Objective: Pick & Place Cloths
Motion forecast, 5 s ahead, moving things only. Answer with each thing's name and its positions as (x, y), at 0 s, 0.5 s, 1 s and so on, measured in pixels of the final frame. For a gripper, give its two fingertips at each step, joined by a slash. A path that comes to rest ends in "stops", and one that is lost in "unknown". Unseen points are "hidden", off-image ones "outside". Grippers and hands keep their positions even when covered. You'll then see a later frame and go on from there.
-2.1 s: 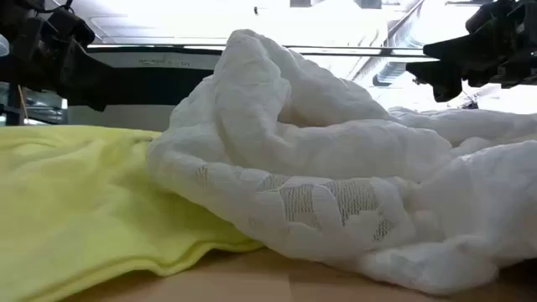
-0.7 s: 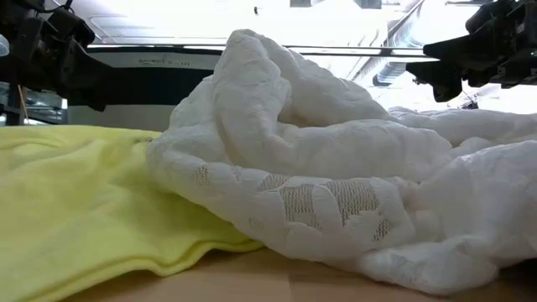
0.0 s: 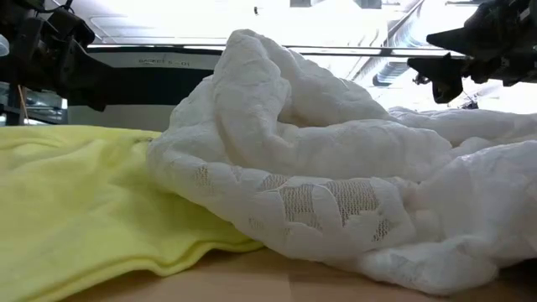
robot's right gripper: (426, 42)/(408, 63) (406, 57)/(401, 81) (391, 43)/(392, 68) (365, 34)/(367, 56) (347, 61)/(344, 65) (337, 96)/(353, 109) (326, 129)/(354, 137) (326, 162)/(357, 163) (358, 164)/(387, 158) (328, 168)/(359, 178) (320, 181)/(351, 193)

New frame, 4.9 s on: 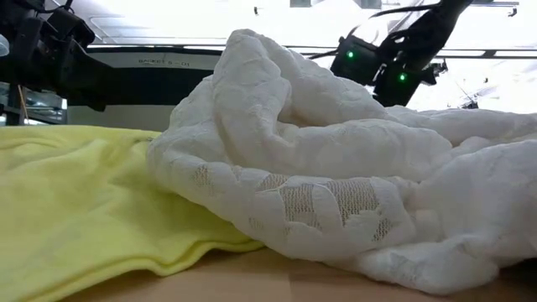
black Puma underwear: hidden hidden hidden hidden hidden (335, 51) (323, 30) (304, 20) (297, 16) (302, 23) (273, 20)
robot's left gripper: (143, 75)/(133, 62) (143, 75)/(133, 62) (143, 75)/(133, 62) (143, 75)/(133, 62) (143, 74)/(133, 61) (143, 76)/(135, 55) (143, 15)/outside outside outside outside outside
robot's right gripper: (324, 176)/(355, 188) (315, 196)/(345, 206) (338, 206)/(345, 207) (337, 167)/(337, 167) (340, 77)/(340, 78) outside outside outside outside outside outside

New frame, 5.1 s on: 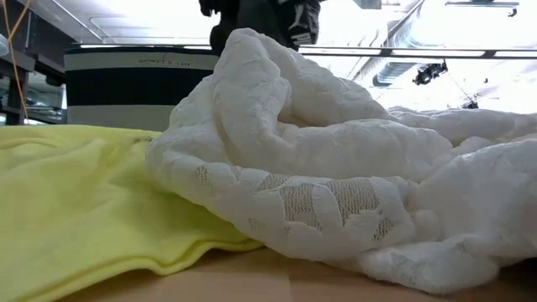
black Puma underwear: (265, 18) (256, 7) (256, 5) (248, 9) (207, 9) (112, 7) hidden hidden hidden hidden hidden

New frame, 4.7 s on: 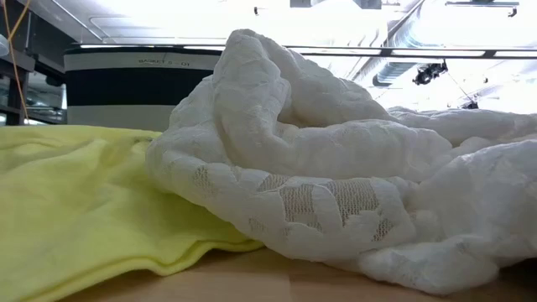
white lace garment: (349, 169) (349, 169) (349, 169) (349, 169) (349, 169) (349, 169) (349, 169) (351, 172) (356, 177) (369, 173) (370, 166)
robot's right gripper: outside outside outside outside outside outside (355, 14)/(351, 41) (339, 73)/(342, 95) (316, 149)/(326, 156) (310, 172)/(322, 174) (308, 155)/(309, 156)

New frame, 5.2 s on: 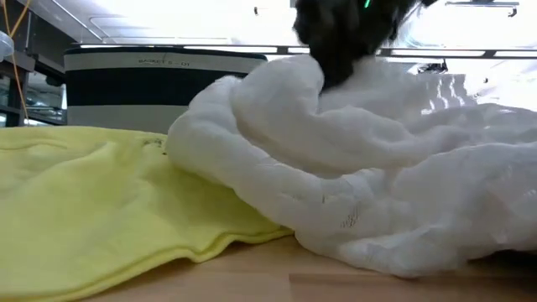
white lace garment: (366, 163) (310, 101) (323, 42) (310, 32) (334, 35) (333, 43) (335, 44) (341, 41) (346, 38) (349, 38) (328, 38)
robot's right gripper: (299, 103)/(300, 104) outside outside outside outside outside outside outside outside outside outside

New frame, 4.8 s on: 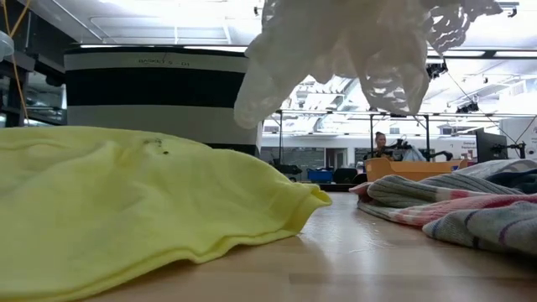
white lace garment: (349, 40) (295, 35) (254, 37) (213, 40) (171, 42) hidden hidden hidden hidden hidden hidden
robot's left gripper: outside outside outside outside outside (186, 23)/(187, 22) (188, 78)/(190, 77) (193, 112)/(195, 111) (191, 135)/(193, 135) (184, 139)/(196, 135) (189, 104)/(201, 97)

